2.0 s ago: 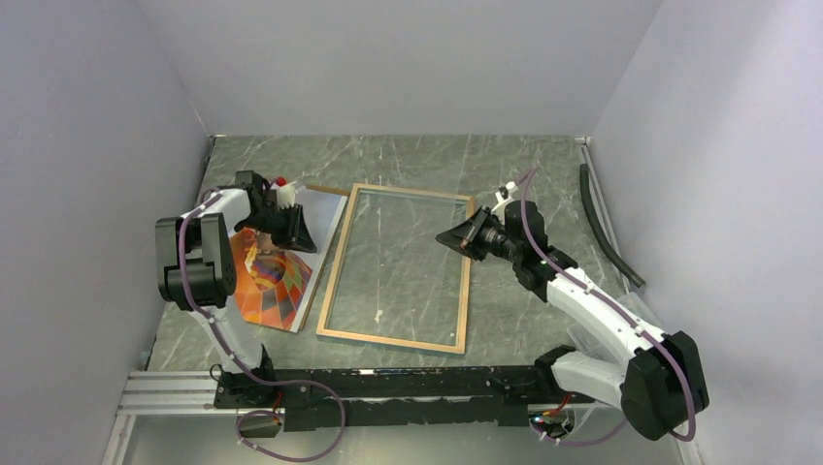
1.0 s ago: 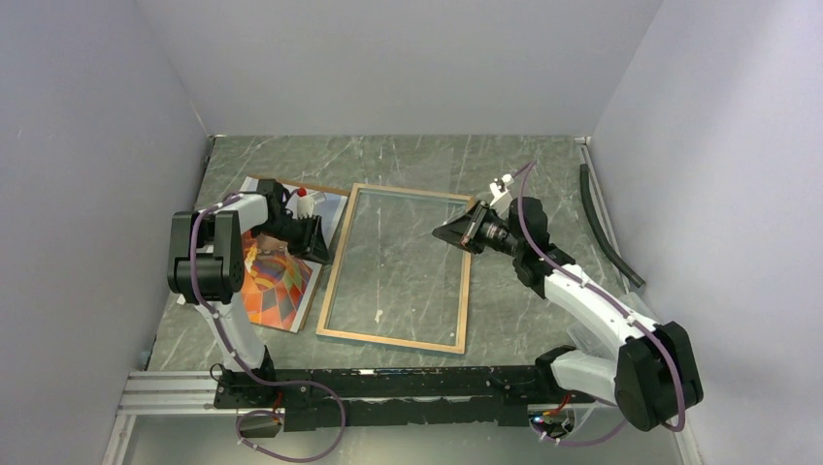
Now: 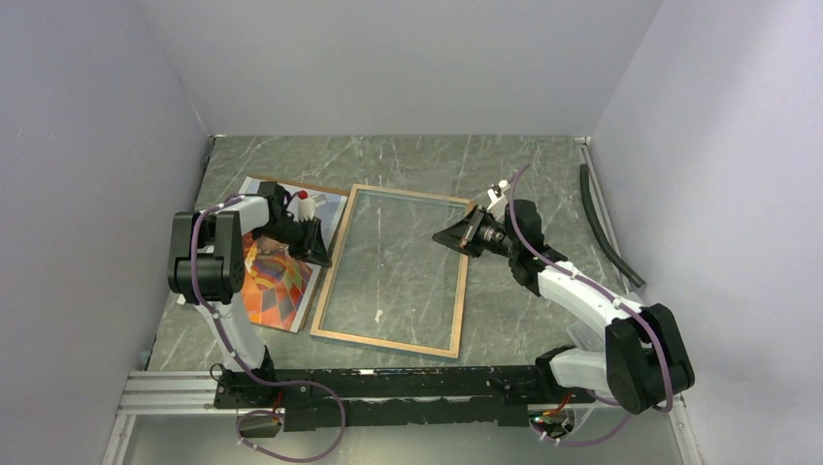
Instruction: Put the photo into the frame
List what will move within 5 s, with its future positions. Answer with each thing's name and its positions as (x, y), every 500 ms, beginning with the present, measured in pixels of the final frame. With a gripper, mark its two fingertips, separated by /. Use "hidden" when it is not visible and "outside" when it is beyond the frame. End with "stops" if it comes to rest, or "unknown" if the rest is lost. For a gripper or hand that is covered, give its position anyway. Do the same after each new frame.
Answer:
robot's right gripper: (434, 236)/(434, 236) (437, 242)/(437, 242) (437, 239)/(437, 239) (436, 239)/(436, 239) (430, 233)/(430, 234) (434, 237)/(434, 237) (440, 248)/(441, 248) (439, 257)/(445, 262) (428, 253)/(457, 265) (439, 262)/(471, 270) (445, 261)/(478, 270)

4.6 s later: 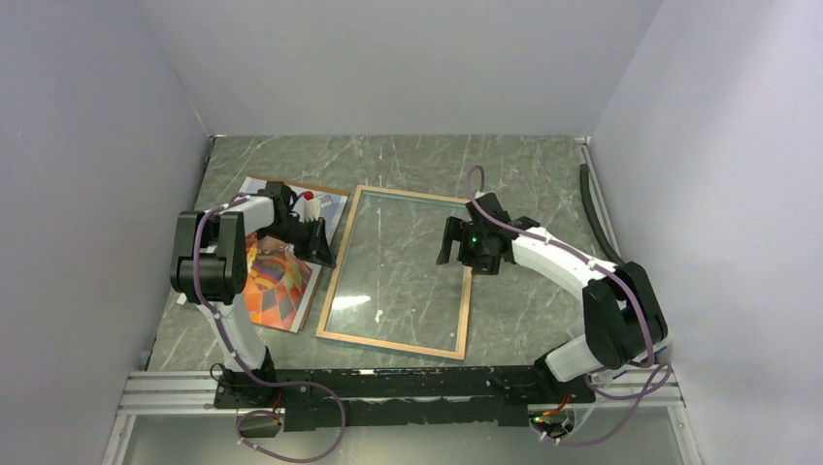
wooden picture frame: (401, 268) (402, 268) (404, 268) (406, 266) (413, 257) (418, 250) stops
clear glass pane: (401, 268) (402, 268) (404, 268) (406, 266) (413, 257) (418, 250) stops
robot's left gripper: (336, 266)/(336, 266) (336, 266)/(336, 266) (334, 270)/(334, 270) (336, 269)/(336, 269) (348, 259)/(348, 259) (326, 233)/(331, 232) (209, 219)/(221, 217) (189, 259)/(201, 258) (194, 265)/(203, 264) (209, 265)/(217, 265) (215, 271)/(222, 271)
robot's right gripper: (439, 262)/(472, 270) (451, 265)/(481, 274) (463, 286)/(475, 290) (467, 284)/(473, 286) (478, 268)/(483, 271) (465, 230)/(491, 240) (342, 225)/(373, 227) (314, 254)/(344, 255) (313, 255)/(342, 257) (308, 253)/(336, 257) (313, 248)/(338, 255)

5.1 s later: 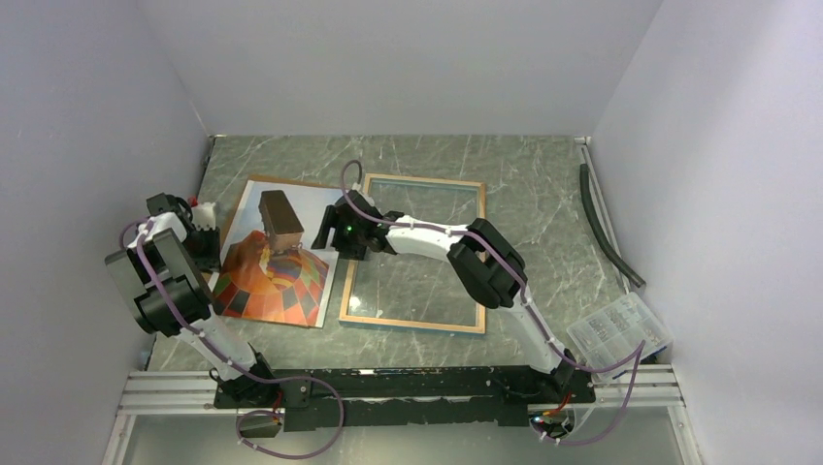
hot-air balloon photo: (279, 252) (280, 253) (282, 251) (283, 249) (309, 229) (372, 202) (402, 213) (393, 236) (387, 239) stops
robot's left gripper: (216, 272)/(223, 271) (216, 272)/(222, 271) (216, 272)/(222, 271) (217, 271)/(223, 271) (218, 257)/(230, 255) (215, 248)/(227, 245) (217, 250)/(229, 247) (220, 254)/(232, 251) (267, 249)/(279, 248) (301, 254)/(311, 255) (311, 259)/(321, 261)
robot's right gripper: (314, 248)/(338, 256) (313, 252)/(336, 261) (307, 249)/(326, 256) (309, 254)/(315, 255) (338, 245)/(338, 245) (443, 188)/(443, 188) (401, 228)/(401, 228) (366, 257)/(370, 255) (333, 259)/(367, 253) (401, 191)/(432, 196) (400, 195)/(426, 198)

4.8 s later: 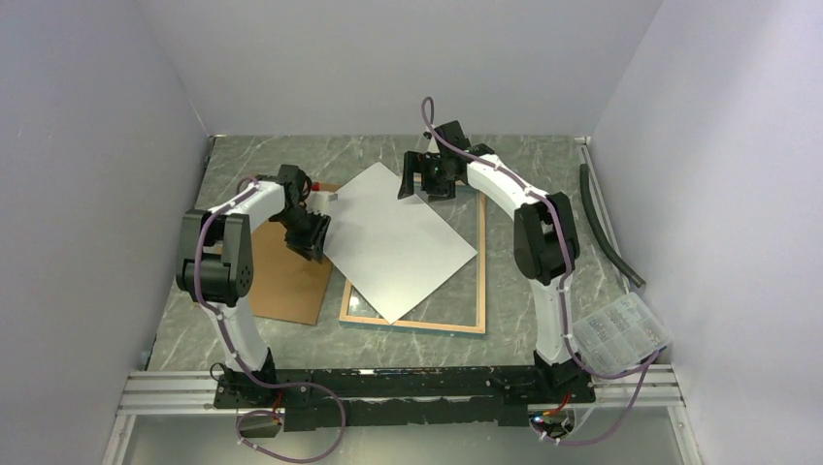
hot-air balloon photo: (387, 239) (387, 239) (387, 239) (387, 239) (385, 242) (383, 247) (377, 256) (371, 267) (370, 272) (368, 279) (365, 288)
robot's right gripper: (400, 197)/(429, 200) (398, 185)/(422, 187) (397, 183)/(419, 186) (394, 183)/(415, 186) (390, 181)/(408, 186) (389, 186)/(404, 192) (394, 190)/(407, 197) (398, 205)/(406, 214) (402, 200)/(401, 210) (402, 212)/(407, 218) (399, 233)/(406, 238)

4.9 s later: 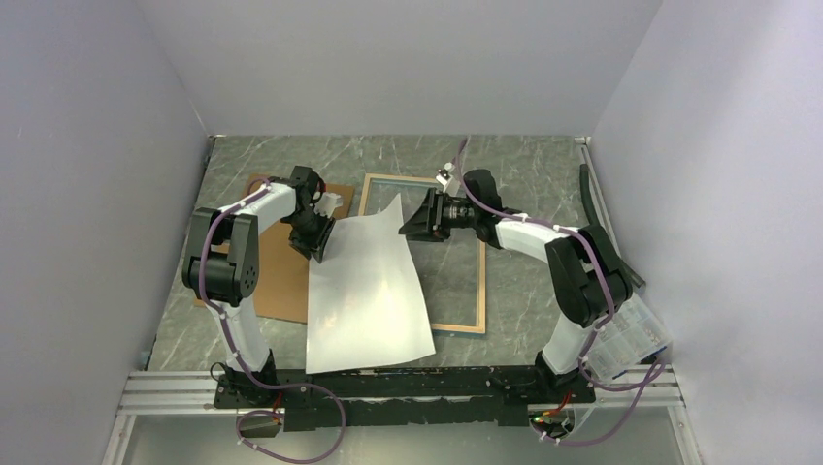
hot-air balloon photo: (365, 286) (362, 297) (360, 304) (360, 304) (360, 304) (357, 307) stops
robot's right gripper: (399, 231)/(406, 236) (406, 248)/(415, 253) (414, 271)/(423, 277) (414, 271)/(424, 278) (417, 272)/(429, 279) (407, 276)/(420, 282) (400, 289)/(414, 296) (389, 278)/(400, 289) (371, 263)/(381, 274) (395, 308)/(411, 315) (395, 333)/(414, 339)

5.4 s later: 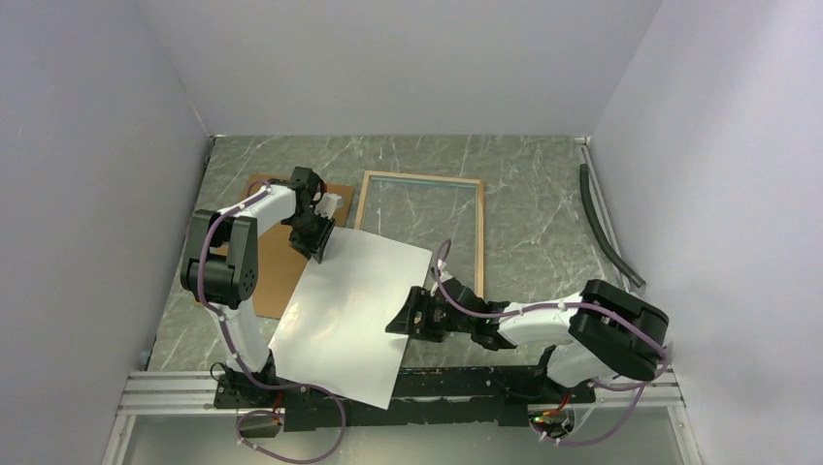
hot-air balloon photo: (352, 311) (358, 300) (363, 290) (387, 269) (405, 264) (410, 259) (410, 251) stops
robot's left gripper: (312, 258)/(321, 262) (312, 258)/(321, 262) (313, 256)/(324, 260) (297, 212)/(318, 218) (302, 232)/(321, 238) (308, 236)/(326, 242) (311, 241)/(329, 247) stops
robot's right gripper: (387, 327)/(406, 333) (388, 310)/(404, 314) (396, 294)/(397, 294) (434, 253)/(434, 253) (453, 255)/(453, 255) (461, 241)/(461, 241) (455, 233)/(455, 234) (453, 228)/(453, 228) (453, 224)/(454, 224) (445, 228)/(466, 233) (461, 220)/(495, 227)

